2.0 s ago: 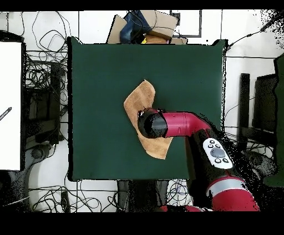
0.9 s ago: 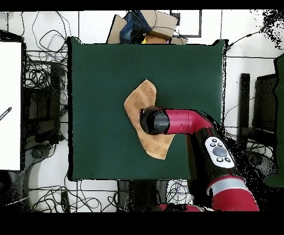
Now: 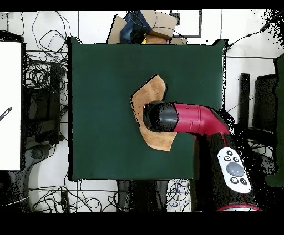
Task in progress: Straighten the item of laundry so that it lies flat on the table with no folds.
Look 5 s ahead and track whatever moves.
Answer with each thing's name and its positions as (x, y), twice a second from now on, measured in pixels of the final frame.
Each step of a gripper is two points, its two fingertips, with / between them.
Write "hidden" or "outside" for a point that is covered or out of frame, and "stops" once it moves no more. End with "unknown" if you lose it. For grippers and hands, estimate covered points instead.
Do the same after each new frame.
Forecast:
gripper: (159, 108)/(159, 108) (159, 108)/(159, 108) (159, 108)/(159, 108) (159, 108)/(159, 108) (159, 108)/(159, 108) (158, 109)/(158, 109) (157, 109)/(157, 109) (155, 108)/(155, 108) (156, 108)/(156, 108) (156, 110)/(156, 110) (152, 110)/(161, 110)

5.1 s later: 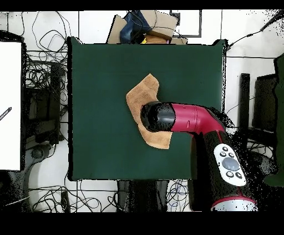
gripper: (152, 110)/(161, 110) (152, 108)/(162, 108) (153, 102)/(162, 102) (151, 98)/(160, 98) (151, 97)/(160, 97) (156, 95)/(156, 95) (157, 95)/(157, 95) (154, 96)/(154, 96) (151, 99)/(151, 99) (149, 103)/(149, 103) (151, 106)/(151, 106)

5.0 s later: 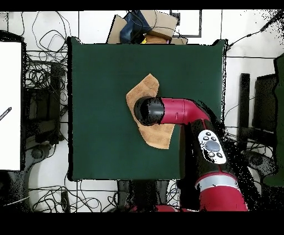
gripper: (151, 106)/(151, 106) (151, 110)/(151, 110) (148, 113)/(148, 113) (145, 114)/(145, 114) (144, 113)/(144, 113) (143, 113)/(143, 113) (143, 112)/(143, 112) (144, 113)/(144, 113) (143, 114)/(143, 114) (143, 118)/(143, 118) (144, 118)/(144, 118)

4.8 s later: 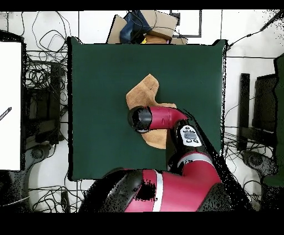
gripper: (144, 119)/(144, 119) (144, 118)/(144, 118) (144, 119)/(144, 119) (143, 119)/(143, 119) (141, 119)/(141, 119) (139, 120)/(139, 120) (136, 124)/(136, 124) (128, 130)/(128, 130) (124, 130)/(124, 130) (135, 126)/(135, 126) (139, 122)/(139, 122)

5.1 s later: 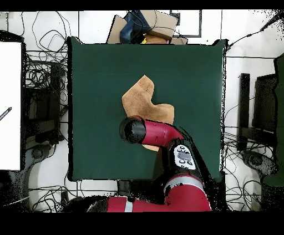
gripper: (140, 122)/(140, 122) (141, 116)/(141, 116) (142, 114)/(142, 114) (142, 114)/(142, 114) (139, 115)/(139, 115) (134, 116)/(134, 116) (133, 119)/(133, 119) (136, 124)/(136, 124) (136, 124)/(136, 124) stops

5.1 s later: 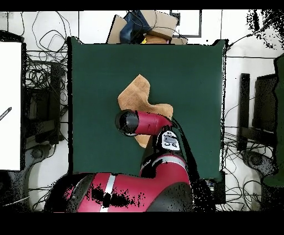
tan towel: (145, 112) (143, 112) (142, 113) (142, 113) (142, 113) (142, 113) (142, 112) (142, 112) (142, 112) (138, 111) (134, 112)
gripper: (136, 122)/(136, 122) (133, 121)/(133, 121) (120, 125)/(120, 125) (120, 130)/(120, 130) (131, 127)/(131, 127) (135, 119)/(135, 119) (137, 110)/(137, 110) (138, 106)/(138, 106) (137, 107)/(137, 107) (132, 108)/(132, 108) (127, 110)/(127, 110)

